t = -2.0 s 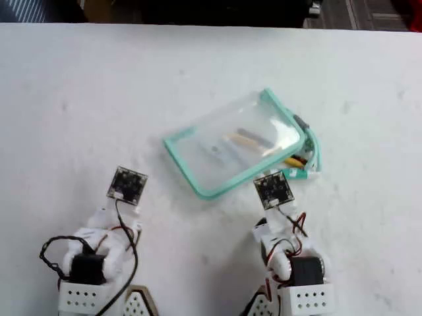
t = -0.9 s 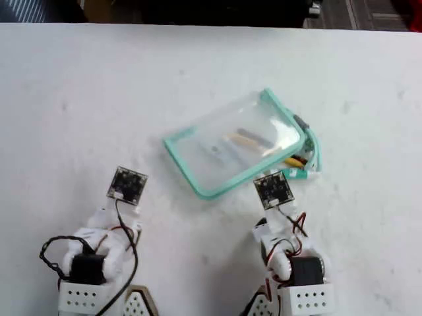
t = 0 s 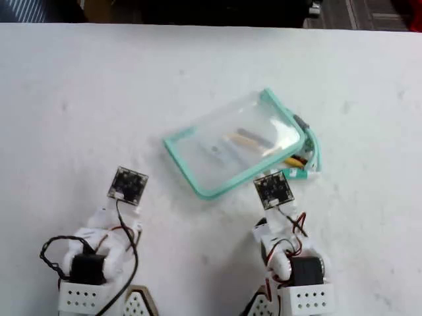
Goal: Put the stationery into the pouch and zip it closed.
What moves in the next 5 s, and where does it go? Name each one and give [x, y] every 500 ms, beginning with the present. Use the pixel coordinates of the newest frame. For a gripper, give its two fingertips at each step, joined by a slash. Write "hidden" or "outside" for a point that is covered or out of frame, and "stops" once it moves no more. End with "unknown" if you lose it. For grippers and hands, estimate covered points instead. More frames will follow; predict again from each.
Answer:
left gripper: [124, 205]/[128, 207] [124, 205]/[128, 207] [123, 205]/[127, 206] [134, 181]/[138, 182] [145, 157]/[148, 158] [156, 153]/[159, 155] [143, 140]/[146, 142] [140, 145]/[142, 146] [141, 146]/[144, 147] [147, 149]/[151, 151] [151, 150]/[157, 153]
right gripper: [266, 211]/[271, 209] [266, 211]/[271, 209] [266, 211]/[271, 209] [266, 202]/[271, 201] [266, 194]/[270, 192] [266, 190]/[270, 189] [258, 175]/[262, 174] [255, 172]/[259, 171] [249, 175]/[253, 173] [274, 172]/[278, 171] [281, 172]/[285, 171]

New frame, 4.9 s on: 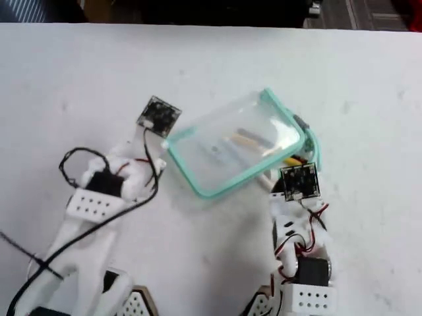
clear zip pouch with teal trim: [234, 144] [234, 144] [234, 144] [234, 144] [234, 144] [218, 149] [203, 153] [190, 157] [190, 157] [186, 158] [182, 159]
left gripper: [149, 149]/[154, 151] [160, 155]/[169, 162] [160, 155]/[172, 163] [152, 151]/[167, 158] [144, 146]/[162, 153] [146, 148]/[159, 153] [149, 150]/[157, 153] stops
right gripper: [282, 172]/[286, 171] [277, 171]/[281, 171] [285, 159]/[290, 159] [301, 140]/[308, 139] [316, 120]/[326, 118] [292, 120]/[304, 117] [267, 121]/[281, 115] [247, 121]/[262, 113] [247, 120]/[262, 111] [241, 123]/[254, 115] [238, 123]/[247, 117]

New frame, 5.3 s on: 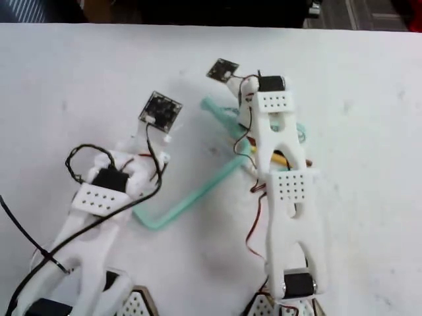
clear zip pouch with teal trim: [180, 159] [189, 162] [205, 135] [209, 131] [205, 144] [211, 165] [218, 165] [203, 163] [183, 163] [193, 136] [204, 150]
left gripper: [151, 151]/[155, 153] [151, 151]/[155, 153] [146, 150]/[157, 154] [137, 147]/[158, 154] [116, 141]/[139, 145] [91, 133]/[119, 136] [104, 132]/[132, 138] [107, 141]/[134, 148] [105, 153]/[132, 159] [127, 155]/[149, 167] [166, 172]/[185, 192]
right gripper: [239, 121]/[243, 118] [242, 103]/[247, 100] [252, 63]/[257, 59] [246, 64]/[250, 60] [234, 88]/[238, 84] [245, 134]/[250, 130] [250, 116]/[255, 112] [233, 112]/[237, 108] [210, 116]/[215, 112] [222, 89]/[227, 85] [217, 96]/[222, 92]

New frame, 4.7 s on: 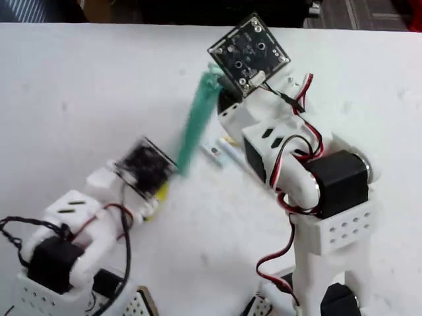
clear zip pouch with teal trim: [196, 128] [210, 165] [199, 151] [201, 192] [185, 207] [228, 181] [214, 171] [211, 166] [211, 165] [207, 163] [200, 147]
left gripper: [148, 165]/[167, 181] [178, 177]/[197, 199] [134, 161]/[156, 178] [84, 142]/[111, 149] [117, 113]/[142, 115] [153, 145]/[173, 156] [119, 147]/[144, 157] [124, 182]/[163, 211] [151, 182]/[199, 220] [165, 162]/[198, 177] [163, 140]/[185, 144]
right gripper: [222, 80]/[227, 76] [214, 107]/[218, 103] [210, 124]/[215, 120] [201, 172]/[205, 168] [205, 232]/[206, 224] [213, 191]/[216, 184] [209, 157]/[212, 152] [204, 140]/[208, 134] [202, 136]/[206, 131] [202, 135]/[206, 130] [189, 116]/[193, 111]

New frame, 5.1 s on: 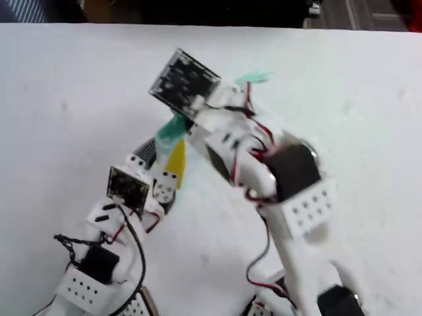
clear zip pouch with teal trim: [199, 144] [201, 147] [198, 149] [192, 151] [171, 149] [166, 148] stops
left gripper: [162, 136]/[183, 138] [161, 147]/[186, 154] [158, 150]/[182, 158] [154, 147]/[173, 156] [152, 146]/[166, 152] stops
right gripper: [186, 111]/[190, 107] [185, 123]/[189, 119] [181, 130]/[185, 125] [174, 132]/[178, 128] [174, 146]/[197, 118] [173, 156]/[200, 116] [165, 165]/[186, 126] [158, 165]/[181, 127] [164, 153]/[191, 118] [162, 153]/[183, 125] [161, 154]/[166, 149]

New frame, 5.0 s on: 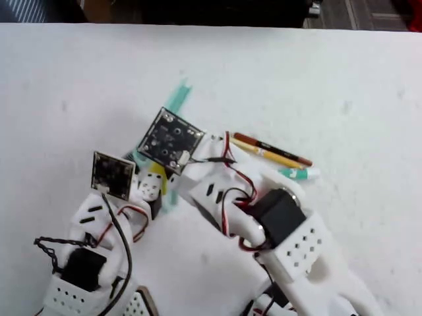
clear zip pouch with teal trim: [166, 148] [168, 152] [170, 156] [172, 159] [174, 157] [175, 155] [175, 155] [172, 152] [169, 150] [150, 148] [131, 147]
left gripper: [152, 146]/[165, 151] [152, 147]/[165, 151] [152, 148]/[166, 150] [153, 147]/[167, 149] [156, 149]/[170, 152] [159, 150]/[173, 153] [158, 149]/[172, 153] [154, 146]/[168, 149] [149, 143]/[164, 145] [127, 142]/[141, 141] [104, 140]/[119, 137]
right gripper: [161, 154]/[166, 149] [163, 143]/[167, 139] [164, 132]/[169, 128] [169, 115]/[173, 111] [188, 97]/[192, 93] [198, 87]/[202, 83] [200, 87]/[207, 80] [199, 99]/[221, 78] [199, 111]/[236, 76] [197, 129]/[228, 104] [196, 146]/[219, 131]

